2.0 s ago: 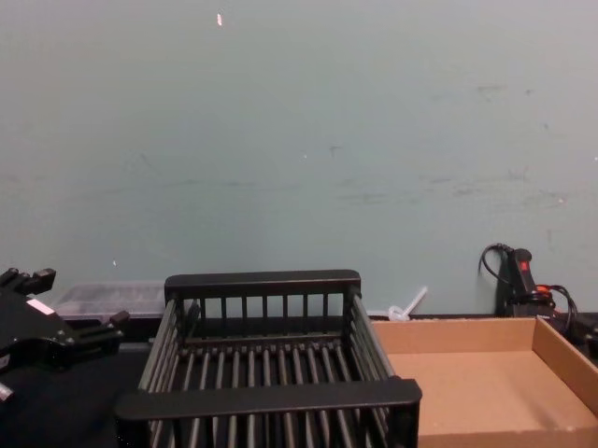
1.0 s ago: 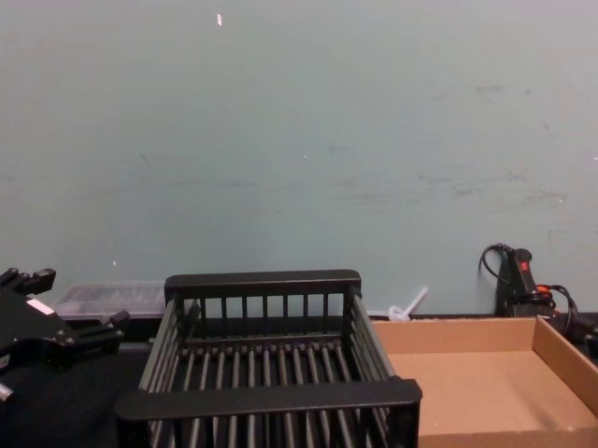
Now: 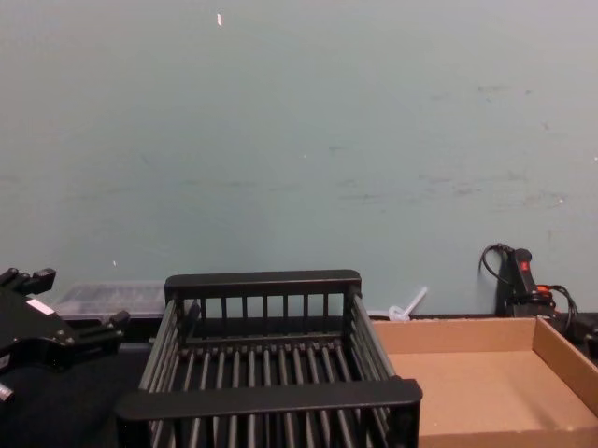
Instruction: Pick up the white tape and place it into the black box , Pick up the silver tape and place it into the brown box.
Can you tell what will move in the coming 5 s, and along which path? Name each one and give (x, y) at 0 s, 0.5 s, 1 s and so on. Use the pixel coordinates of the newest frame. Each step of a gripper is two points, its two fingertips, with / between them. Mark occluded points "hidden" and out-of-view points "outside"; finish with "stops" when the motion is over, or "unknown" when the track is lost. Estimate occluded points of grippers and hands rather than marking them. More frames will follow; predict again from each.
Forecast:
right gripper: outside outside outside (569, 376)/(596, 350) (577, 427)/(596, 413) outside outside outside outside outside outside

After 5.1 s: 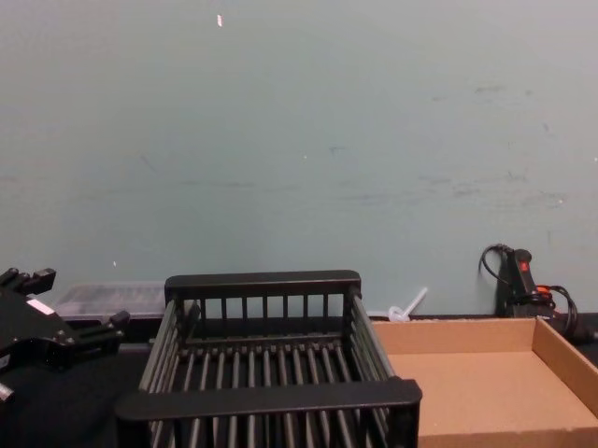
silver tape roll: hidden hidden hidden (581, 419) (549, 359) (507, 334) (485, 349) (483, 371) (486, 385) stops
right gripper: outside outside outside outside (555, 335)/(568, 327) (512, 313)/(524, 307) (491, 330)/(503, 323) (481, 341)/(504, 332) (473, 341)/(514, 328) (465, 343)/(525, 323) (470, 341)/(532, 321)

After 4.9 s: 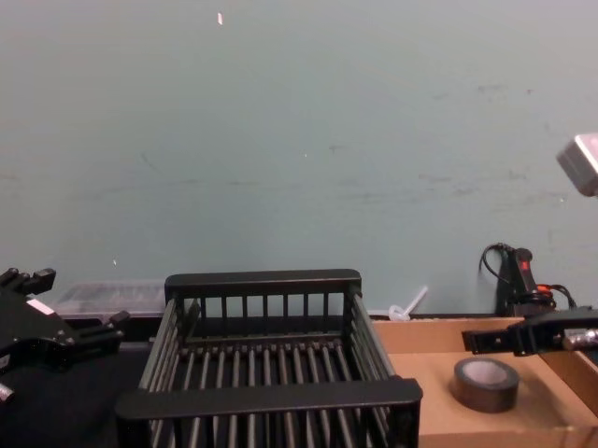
right gripper: (465, 341)/(528, 322) (487, 342)/(549, 317) (510, 390)/(567, 348) outside outside outside outside outside outside outside outside

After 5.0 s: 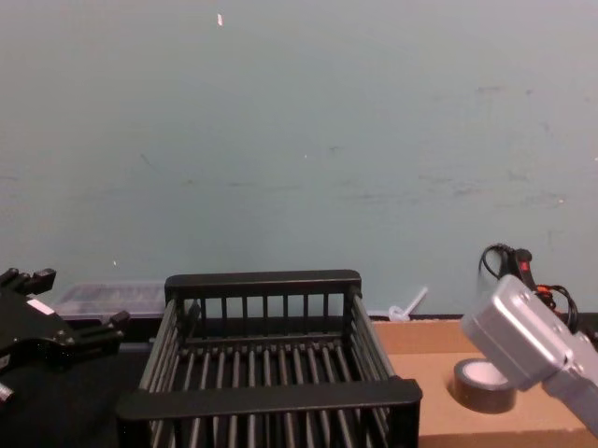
white tape roll: hidden hidden hidden hidden (362, 445) (355, 393) (334, 329) (313, 307) (297, 318) (294, 329) (303, 381)
right gripper: outside outside outside outside (381, 412)/(392, 399) (374, 360)/(385, 349) (354, 300)/(365, 290) (335, 282)/(346, 274) (321, 294)/(332, 286) (315, 297)/(333, 287) (303, 302)/(354, 280)

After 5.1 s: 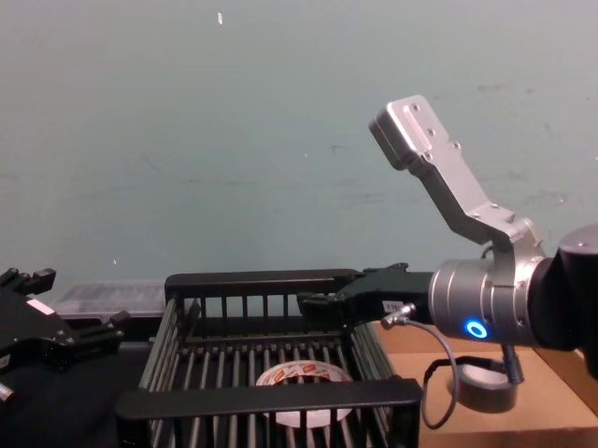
right gripper: (300, 303)/(359, 278) (299, 302)/(358, 274) (298, 301)/(358, 270) (343, 291)/(405, 259) (419, 275)/(484, 245) (476, 310)/(547, 279) (492, 325)/(565, 295) stops

